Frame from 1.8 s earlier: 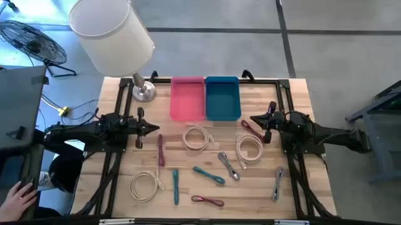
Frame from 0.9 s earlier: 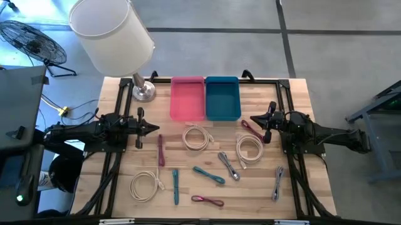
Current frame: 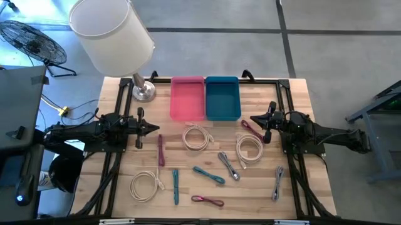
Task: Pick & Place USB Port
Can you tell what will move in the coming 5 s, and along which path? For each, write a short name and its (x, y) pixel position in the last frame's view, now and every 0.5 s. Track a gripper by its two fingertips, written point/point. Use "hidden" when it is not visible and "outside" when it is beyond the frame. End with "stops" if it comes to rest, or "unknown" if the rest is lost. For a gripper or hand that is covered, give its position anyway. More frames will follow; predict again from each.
robot's left gripper: (160, 129)/(160, 129) (160, 129)/(160, 129) (160, 129)/(160, 129) (160, 129)/(160, 129) (160, 129)/(160, 129) (160, 128)/(160, 128) (159, 127)/(159, 127) (159, 124)/(159, 124) (159, 126)/(159, 126) (158, 122)/(158, 126) (150, 114)/(151, 122)
robot's right gripper: (250, 118)/(250, 118) (250, 118)/(250, 118) (250, 118)/(250, 118) (250, 118)/(250, 118) (252, 113)/(252, 112) (252, 104)/(254, 99) (244, 101)/(246, 94) (243, 100)/(246, 94) (243, 101)/(246, 94) (244, 103)/(247, 94) (248, 109)/(251, 101)

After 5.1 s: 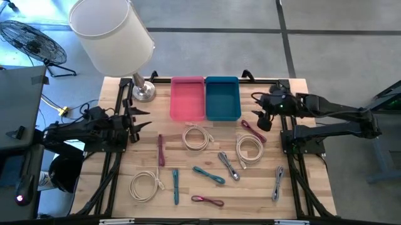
maroon bundled cable: (253, 131) (253, 131) (253, 131) (253, 131) (253, 131) (253, 131) (253, 131) (253, 131) (253, 131) (250, 129) (244, 124)
robot's left gripper: (150, 113)/(152, 121) (155, 114)/(156, 122) (155, 116)/(156, 124) (156, 117)/(156, 124) (156, 117)/(157, 125) (156, 117)/(157, 125) (156, 122)/(157, 129) (156, 120)/(156, 128) stops
robot's right gripper: (252, 112)/(255, 104) (252, 118)/(256, 111) (252, 128)/(255, 121) (246, 129)/(249, 122) (247, 125)/(251, 118) (247, 125)/(250, 119) (247, 125)/(251, 118) (247, 126)/(252, 120) (248, 130)/(252, 124) (251, 128)/(251, 127) (256, 125)/(256, 124)

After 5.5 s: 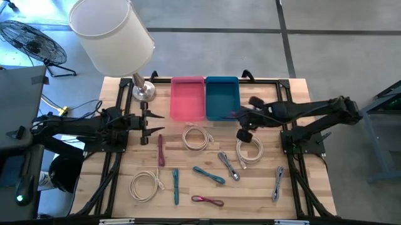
maroon bundled cable: (239, 119) (224, 125) (208, 130) (201, 133) (201, 133) (201, 131) (194, 121) (187, 109) (186, 103) (194, 106) (194, 106)
robot's left gripper: (166, 118)/(166, 127) (172, 117)/(172, 130) (191, 124)/(188, 136) (203, 128)/(200, 139) (204, 134)/(203, 137) (204, 135)/(204, 135) (182, 98)/(183, 100) (182, 100)/(182, 101) (185, 96)/(184, 102) (186, 97)/(185, 104) (165, 118)/(161, 126)
robot's right gripper: (237, 120)/(237, 119) (210, 128)/(210, 126) (199, 135)/(199, 133) (199, 135)/(198, 134) (199, 135)/(198, 133) (199, 133)/(198, 126) (207, 115)/(210, 106) (208, 111)/(211, 103) (208, 112)/(211, 103) (209, 122)/(210, 113) (210, 143)/(208, 134)

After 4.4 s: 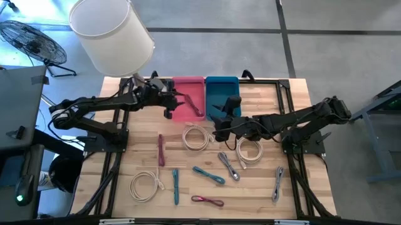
white coiled cable: (197, 137) (197, 137) (197, 137) (197, 137) (197, 137) (198, 137) (198, 132) (203, 125) (216, 98) hidden hidden
robot's left gripper: (186, 96)/(185, 103) (171, 109)/(169, 117) (163, 132)/(158, 139) (168, 128)/(165, 134) (171, 123)/(168, 130) (171, 125)/(168, 131) (171, 125)/(168, 132) (171, 124)/(168, 130) (170, 124)/(168, 130) (170, 125)/(167, 131) (170, 121)/(168, 128)
robot's right gripper: (209, 116)/(211, 107) (211, 140)/(209, 130) (208, 148)/(206, 140) (207, 148)/(204, 141) (205, 151)/(202, 143) (204, 148)/(202, 143) (204, 142)/(204, 142) (207, 141)/(206, 140) (218, 111)/(217, 110) (222, 106)/(222, 105) (221, 105)/(222, 98)

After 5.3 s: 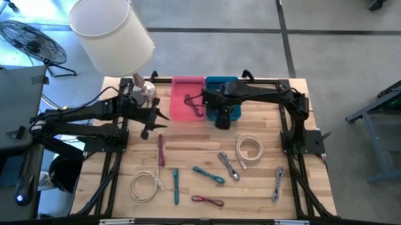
robot's left gripper: (170, 120)/(168, 126) (172, 124)/(169, 130) (173, 130)/(169, 136) (174, 135)/(170, 140) stops
robot's right gripper: (224, 118)/(226, 110) (237, 155)/(240, 148) (249, 168)/(254, 161) (266, 166)/(273, 162) (267, 168)/(274, 166) (272, 176)/(280, 175) (269, 181)/(277, 180) (272, 187)/(279, 186) stops

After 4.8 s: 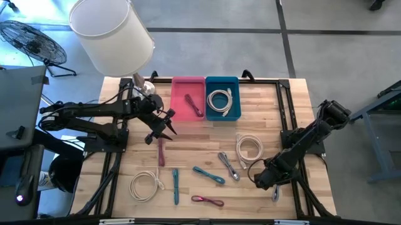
gray bundled cable: (278, 183) (278, 183) (277, 184) (277, 183) (259, 172) (229, 156) (215, 152) (203, 144) (199, 137) stops
robot's left gripper: (177, 135)/(173, 140) (177, 135)/(173, 140) (177, 135)/(173, 140) (177, 134)/(173, 139) (182, 126)/(179, 131) (188, 136)/(184, 142) (199, 132)/(195, 141) (199, 138)/(194, 149) (200, 137)/(196, 148) (200, 134)/(197, 145) (200, 136)/(199, 137)
robot's right gripper: (273, 187)/(280, 186) (275, 187)/(282, 186) (273, 189)/(279, 187) (276, 187)/(276, 187) (259, 170)/(259, 170) (229, 155)/(229, 155) (220, 151)/(220, 151) (206, 144)/(206, 144) (202, 137)/(202, 137) (200, 134)/(200, 134) (200, 136)/(200, 134)

